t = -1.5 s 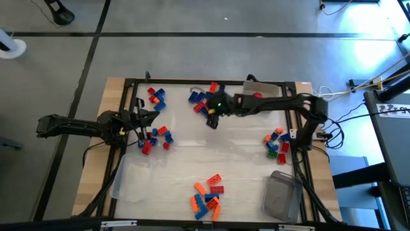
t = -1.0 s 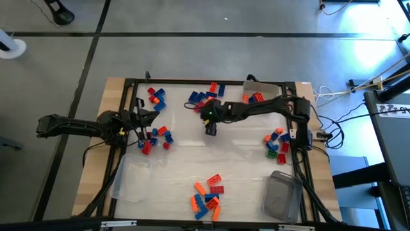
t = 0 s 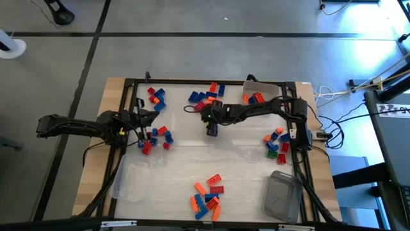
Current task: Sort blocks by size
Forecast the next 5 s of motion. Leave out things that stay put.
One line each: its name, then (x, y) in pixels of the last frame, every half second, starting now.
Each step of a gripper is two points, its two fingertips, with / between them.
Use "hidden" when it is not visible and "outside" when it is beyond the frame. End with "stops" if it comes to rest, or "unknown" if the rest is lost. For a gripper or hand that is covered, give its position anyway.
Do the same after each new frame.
robot's right gripper: (207, 124)/(209, 116) (208, 136)/(209, 127) (207, 128)/(210, 120) (206, 129)/(210, 122) (209, 128)/(213, 120) (220, 127)/(225, 119) (222, 125)/(225, 117) (212, 123)/(215, 115) (208, 128)/(213, 121) (207, 130)/(212, 122) (208, 131)/(213, 124)

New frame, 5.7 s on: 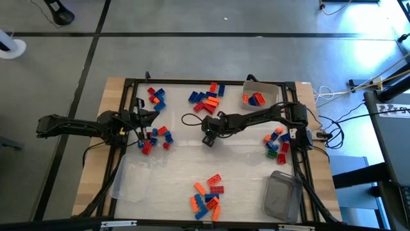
robot's right gripper: (210, 133)/(212, 128) (223, 125)/(225, 121) (243, 107)/(247, 103) (253, 94)/(257, 91) (248, 95)/(254, 92) (247, 95)/(254, 91) (227, 96)/(232, 91) (214, 114)/(217, 107) (210, 114)/(214, 108) (209, 115)/(213, 109) (207, 118)/(210, 112)

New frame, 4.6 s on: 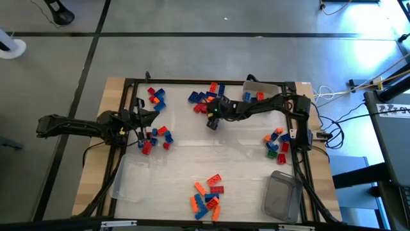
robot's right gripper: (208, 115)/(212, 108) (206, 120)/(209, 113) (204, 116)/(208, 109) (205, 116)/(207, 112) (208, 115)/(209, 112) (219, 104)/(221, 101) (238, 95)/(240, 93) (254, 96)/(257, 94) (253, 96)/(258, 93) (241, 92)/(245, 90) (228, 99)/(232, 94)

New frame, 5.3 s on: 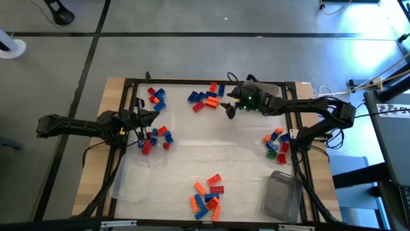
orange brick: (211, 104) (211, 104) (211, 104) (211, 104) (211, 104) (211, 105) (211, 108) (211, 111) stops
robot's right gripper: (220, 103)/(227, 95) (216, 113)/(221, 102) (212, 114)/(217, 103) (210, 113)/(214, 101) (211, 115)/(215, 104) (211, 115)/(214, 104) (211, 120)/(214, 109) (212, 116)/(215, 105) (211, 117)/(213, 110) (212, 115)/(213, 112) (214, 113)/(215, 110)

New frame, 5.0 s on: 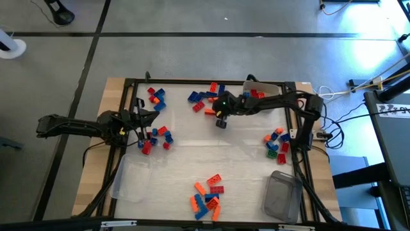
orange brick: (211, 112) (225, 99) (242, 90) (254, 89) stops
robot's left gripper: (159, 113)/(159, 113) (159, 113)/(159, 113) (159, 113)/(159, 113) (159, 113)/(159, 113) (159, 113)/(159, 113) (173, 108)/(173, 108) (191, 104)/(191, 104) (199, 101)/(199, 101) (196, 97)/(199, 103) (195, 101)/(200, 107) (195, 102)/(200, 108)
robot's right gripper: (214, 113)/(215, 110) (227, 100)/(228, 97) (248, 92)/(251, 89) (259, 95)/(262, 93) (259, 96)/(266, 91) (246, 104)/(253, 96) (237, 113)/(242, 103) (242, 107)/(247, 96) (246, 101)/(252, 90) stops

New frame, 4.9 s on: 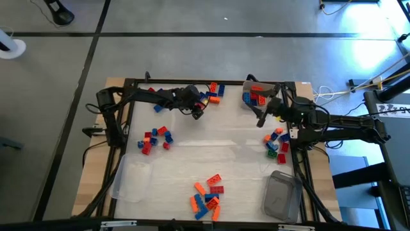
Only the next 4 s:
red brick: (199, 107) (199, 107) (199, 107) (199, 107) (200, 107) (210, 103) (216, 112) (218, 116) (218, 117)
robot's left gripper: (195, 102)/(200, 108) (195, 103)/(199, 109) (195, 104)/(200, 110) (195, 107)/(199, 112) (197, 107)/(199, 111) (208, 105)/(210, 110) (215, 112)/(215, 118) stops
robot's right gripper: (245, 103)/(251, 91) (245, 103)/(251, 92) (245, 103)/(251, 92) (245, 103)/(251, 92) (245, 104)/(250, 93) (238, 110)/(242, 98) (231, 118)/(232, 105) (227, 121)/(228, 108) (222, 122)/(222, 110)

